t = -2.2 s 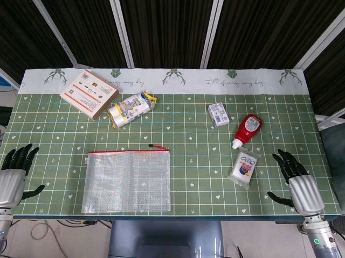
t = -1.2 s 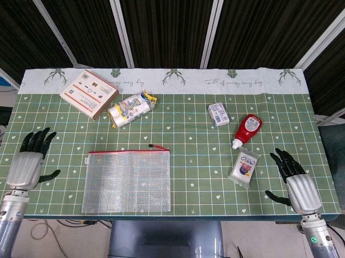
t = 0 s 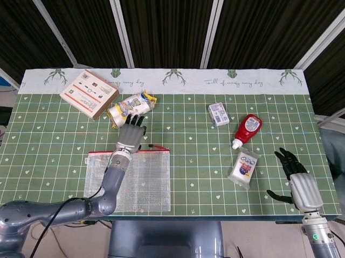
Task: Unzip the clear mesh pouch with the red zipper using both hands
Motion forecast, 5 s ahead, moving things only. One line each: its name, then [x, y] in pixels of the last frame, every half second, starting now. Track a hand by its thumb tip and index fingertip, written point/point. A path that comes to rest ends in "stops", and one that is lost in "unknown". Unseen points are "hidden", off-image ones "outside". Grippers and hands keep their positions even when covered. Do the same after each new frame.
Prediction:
clear mesh pouch with red zipper: [127, 181] [127, 181] [127, 181] [127, 181] [127, 181] [128, 180] [135, 177] [149, 172] [159, 171] [164, 171] [166, 171]
left hand: [140, 146]/[145, 128] [149, 147]/[154, 133] [152, 146]/[158, 136] [153, 146]/[159, 139] [153, 146]/[160, 140] [158, 144]/[165, 137] [172, 141]/[178, 132] [187, 141]/[192, 133] [196, 144]/[200, 136] [201, 144]/[205, 137] [203, 146]/[207, 138]
right hand: [267, 191]/[274, 152] [267, 191]/[276, 152] [268, 191]/[276, 152] [268, 191]/[277, 152] [268, 191]/[277, 152] [267, 191]/[276, 152] [263, 191]/[274, 152] [248, 185]/[259, 148] [223, 174]/[230, 146] [202, 166]/[206, 149] [196, 162]/[202, 150]

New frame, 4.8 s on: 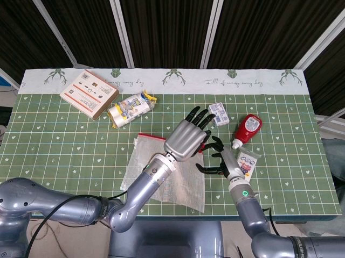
clear mesh pouch with red zipper: [166, 171] [167, 171] [167, 172] [166, 172] [165, 173] [169, 177] [176, 179] [184, 176] [188, 170] [188, 157] [190, 148]
left hand: [203, 145]/[207, 138] [203, 146]/[206, 139] [203, 146]/[206, 139] [204, 146]/[207, 139] [204, 147]/[208, 140] [198, 147]/[202, 141] [187, 148]/[191, 143] [181, 147]/[183, 144] [175, 146]/[178, 143] [163, 144]/[166, 141] [144, 143]/[146, 141]
right hand: [196, 164]/[202, 150] [196, 159]/[203, 149] [199, 157]/[202, 152] [199, 158]/[202, 152] [198, 158]/[202, 150] [200, 156]/[201, 149] [202, 152]/[202, 146] [206, 144]/[207, 139] [214, 135]/[213, 131] [223, 127]/[223, 122] [235, 122]/[235, 117]

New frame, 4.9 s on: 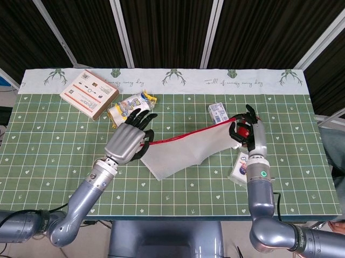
clear mesh pouch with red zipper: [190, 149] [191, 143] [191, 142] [195, 145] [198, 152] [198, 155] [198, 155] [198, 155] [199, 157] [195, 182] [193, 185]
left hand: [148, 144]/[150, 141] [128, 143]/[130, 140] [116, 144]/[118, 142] [114, 150]/[118, 140] [113, 154]/[118, 127] [100, 157]/[103, 124] [88, 154]/[88, 120] [92, 148]/[92, 115] [100, 148]/[102, 114] [99, 149]/[101, 115] [88, 156]/[89, 123]
right hand: [233, 123]/[233, 117] [240, 121]/[241, 115] [243, 120]/[245, 114] [237, 123]/[241, 113] [221, 135]/[240, 107] [227, 143]/[250, 109] [217, 142]/[238, 107] [200, 138]/[220, 103] [198, 148]/[217, 112] [198, 160]/[215, 123] [209, 163]/[225, 125]

